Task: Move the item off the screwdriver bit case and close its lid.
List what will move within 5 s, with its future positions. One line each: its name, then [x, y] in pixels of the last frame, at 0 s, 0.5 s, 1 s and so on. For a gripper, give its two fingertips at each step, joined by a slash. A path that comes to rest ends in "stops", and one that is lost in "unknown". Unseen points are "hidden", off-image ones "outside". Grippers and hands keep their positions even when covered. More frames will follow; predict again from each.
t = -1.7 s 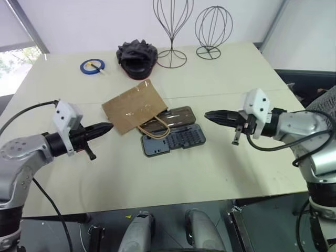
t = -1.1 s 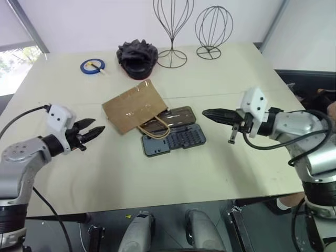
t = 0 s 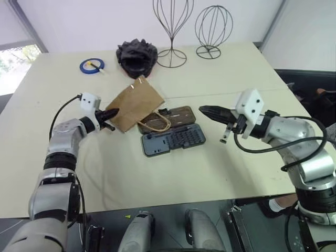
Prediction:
brown paper bag: [135, 104] [89, 85] [46, 110] [38, 119] [34, 122] [34, 123] [34, 123] [33, 123] stops
screwdriver bit case with tinted lid: [171, 131] [171, 131] [171, 131] [171, 131] [171, 131] [171, 131] [171, 131] [169, 131] [167, 132] [176, 142] [174, 144]
left gripper: [119, 109]/[119, 111] [75, 96]/[76, 98] [38, 119]/[40, 121] [28, 115]/[37, 128] [69, 82]/[91, 90] [116, 116]/[133, 130] [129, 127]/[142, 145] [130, 127]/[143, 145] [130, 127]/[143, 144] [127, 123]/[140, 140] [127, 123]/[140, 140]
right gripper: [200, 108]/[199, 109] [195, 109]/[195, 111] [189, 111]/[189, 113] [189, 114]/[188, 115] [189, 113]/[188, 115] [192, 105]/[191, 106] [188, 92]/[182, 112] [184, 93]/[180, 111] [180, 100]/[182, 111] [180, 104]/[184, 117] [192, 116]/[194, 124]

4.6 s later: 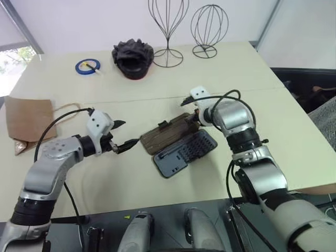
screwdriver bit case with tinted lid: [178, 144] [173, 144] [171, 140] [164, 143] [166, 142] stops
left gripper: [126, 122]/[140, 139] [127, 123]/[140, 140] [129, 121]/[142, 139] [129, 121]/[142, 139] [129, 121]/[142, 139] [130, 122]/[143, 140] [135, 128]/[148, 147] [141, 133]/[153, 154] [142, 132]/[153, 151] [144, 129]/[155, 147] [151, 141]/[152, 143]
right gripper: [181, 105]/[185, 119] [194, 119]/[196, 125] [196, 121]/[197, 128] [188, 119]/[189, 123] [193, 117]/[188, 124] [195, 110]/[182, 120] [192, 98]/[178, 110] [189, 87]/[175, 99] [190, 88]/[175, 100] [191, 89]/[175, 101] [192, 92]/[178, 105]

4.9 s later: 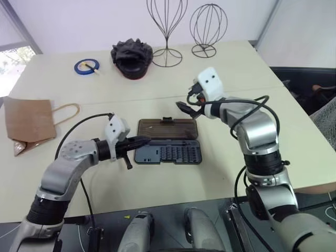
screwdriver bit case with tinted lid: [168, 141] [168, 141] [168, 141] [166, 141] [161, 141] [156, 141] [153, 145] [151, 147] [152, 147] [152, 149] [153, 156]
left gripper: [151, 138]/[151, 140] [152, 154]/[153, 156] [152, 153]/[153, 155] [151, 149]/[152, 150] [149, 138]/[149, 140] [146, 128]/[147, 130] [128, 103]/[128, 104] [123, 115]/[122, 118] [126, 126]/[125, 129] [129, 125]/[129, 127] [126, 138]/[127, 139]
right gripper: [191, 89]/[176, 102] [198, 101]/[187, 115] [192, 110]/[184, 124] [186, 114]/[180, 125] [181, 113]/[177, 119] [175, 112]/[175, 114] [171, 116]/[171, 118] [170, 117]/[169, 119] [171, 109]/[170, 127] [189, 99]/[187, 125] [207, 96]/[201, 121]

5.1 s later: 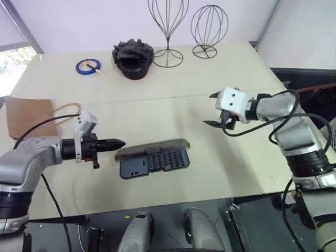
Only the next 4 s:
left gripper: [125, 143]/[125, 144] [128, 132]/[128, 133] [147, 135]/[147, 137] [153, 138]/[153, 140] [162, 141]/[162, 143] [161, 144]/[160, 146] [162, 143]/[161, 145] [163, 143]/[163, 144] [160, 138]/[159, 139]
right gripper: [209, 97]/[203, 121] [192, 109]/[185, 120] [162, 184]/[162, 186] [148, 177]/[147, 180] [153, 173]/[153, 175] [152, 175]/[153, 177] [153, 173]/[153, 175] [153, 170]/[153, 173] [157, 167]/[157, 170]

